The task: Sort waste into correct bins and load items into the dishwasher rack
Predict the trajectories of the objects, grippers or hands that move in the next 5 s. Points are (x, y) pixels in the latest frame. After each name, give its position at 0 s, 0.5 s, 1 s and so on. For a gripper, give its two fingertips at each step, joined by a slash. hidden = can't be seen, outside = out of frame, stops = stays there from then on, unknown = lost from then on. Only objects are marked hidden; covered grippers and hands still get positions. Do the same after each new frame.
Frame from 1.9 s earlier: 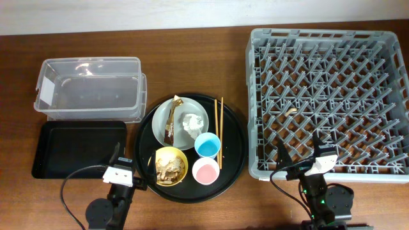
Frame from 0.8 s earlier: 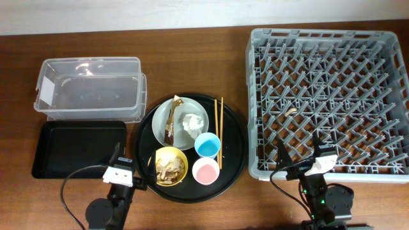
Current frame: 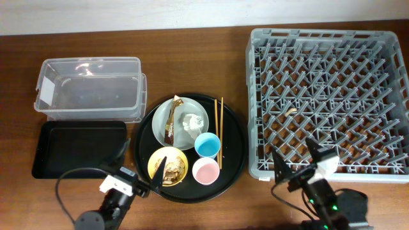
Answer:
pink cup: (206, 171) (206, 171) (206, 171) (208, 171) (222, 167) (228, 150) (231, 146) (238, 142) (286, 134) (286, 141) hidden
blue cup: (207, 145) (207, 145) (207, 145) (207, 145) (207, 146) (207, 147) (207, 147) (207, 147) (207, 147) (207, 147) (217, 144)
robot's left gripper: (128, 138)/(163, 155) (127, 138)/(161, 150) (164, 157)/(183, 158) (196, 167)/(206, 169) (215, 155)/(215, 155) (222, 142)/(222, 142) (223, 137)/(223, 137) (211, 127)/(225, 140) (188, 126)/(213, 133) (184, 137)/(209, 145) (198, 146)/(198, 146)
robot's right gripper: (275, 151)/(306, 140) (283, 157)/(316, 148) (275, 167)/(304, 156) (274, 169)/(303, 159) (274, 170)/(302, 159) (259, 175)/(268, 145) (236, 163)/(236, 140) (242, 155)/(246, 141) (299, 134)/(315, 138) (278, 126)/(308, 132) (276, 155)/(305, 153)

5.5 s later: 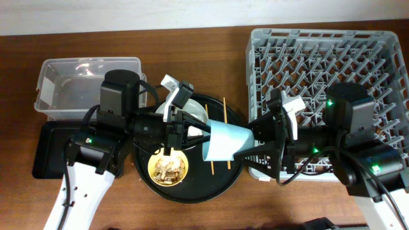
blue cup: (228, 141) (280, 134) (323, 135) (326, 138) stops
yellow bowl: (168, 166) (168, 166) (168, 166) (168, 166) (168, 166) (151, 156) (120, 140) (102, 131) (122, 145) (165, 172) (165, 172)
food scraps: (169, 169) (169, 169) (169, 169) (169, 169) hidden (148, 157) (119, 154) (96, 153) stops
robot's left gripper: (218, 132)/(218, 132) (207, 124)/(220, 136) (190, 126)/(211, 134) (189, 127)/(210, 134) (181, 169)/(198, 173) (179, 166)/(179, 166) (116, 128)/(116, 128) (99, 121)/(99, 121) (97, 120)/(97, 120) (179, 171)/(180, 171) (165, 123)/(183, 125)
robot's right gripper: (236, 156)/(239, 131) (253, 154)/(264, 144) (323, 134)/(341, 141) (315, 128)/(343, 144) (312, 133)/(345, 146) (311, 136)/(343, 149) (310, 136)/(343, 149) (310, 136)/(343, 149) (310, 139)/(342, 152) stops

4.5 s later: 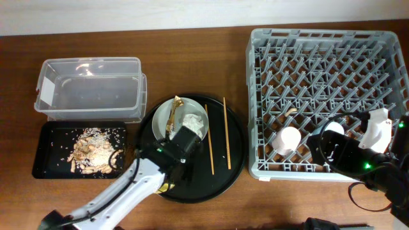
brown and gold wrapper: (172, 120) hidden hidden hidden (93, 100) hidden (92, 100) stops
crumpled white tissue: (193, 126) (193, 126) (193, 126) (193, 126) hidden (113, 98) stops
robot's left gripper: (179, 171)/(180, 171) (165, 123)/(183, 125) (135, 90)/(135, 90) (171, 104)/(192, 105) (167, 96)/(167, 96) (106, 93)/(140, 90) (78, 135)/(129, 141) (109, 145)/(149, 154) (130, 143)/(163, 154) stops
robot's right gripper: (309, 140)/(342, 153) (309, 140)/(342, 152) (309, 140)/(342, 152) (309, 142)/(342, 154) (308, 143)/(341, 156) (308, 145)/(341, 158) (308, 145)/(341, 158) (308, 145)/(341, 158) (308, 145)/(341, 158) (256, 160)/(285, 152) (220, 146)/(232, 145)

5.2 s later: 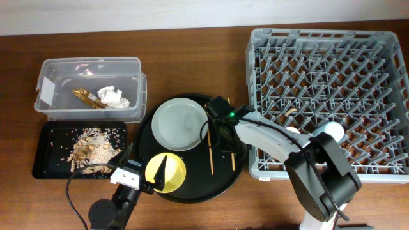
yellow bowl: (166, 172) (166, 172) (166, 172) (164, 172) (163, 171) (163, 171) (179, 165) (281, 101) (313, 83) (302, 91) (300, 93)
wooden chopstick: (231, 134) (243, 123) (255, 110) (257, 109) (257, 109) (257, 109) (257, 109) (257, 109) hidden hidden (257, 109)
wooden chopstick: (210, 139) (210, 139) (210, 139) (216, 136) (262, 109) stops
robot's right gripper: (231, 147)/(232, 146) (271, 100)/(271, 100) (199, 139)/(219, 133) (215, 154)/(215, 154) (271, 108)/(275, 108) (188, 146)/(203, 146) (186, 172)/(186, 172) (311, 91)/(311, 92) (338, 87)/(339, 87) (259, 100)/(277, 92) (196, 136)/(209, 138)

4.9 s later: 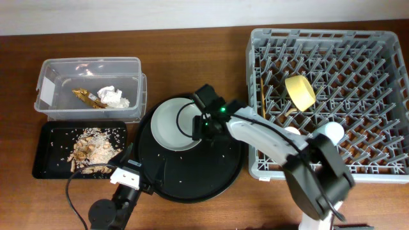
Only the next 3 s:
grey plate: (179, 124) (202, 128) (302, 76) (341, 70) (341, 95) stops
robot's right gripper: (194, 133)/(209, 134) (222, 120)/(222, 120) (362, 57)/(362, 57) (336, 59)/(350, 57) (212, 155)/(232, 150) (210, 166)/(242, 147) (277, 152)/(310, 140)

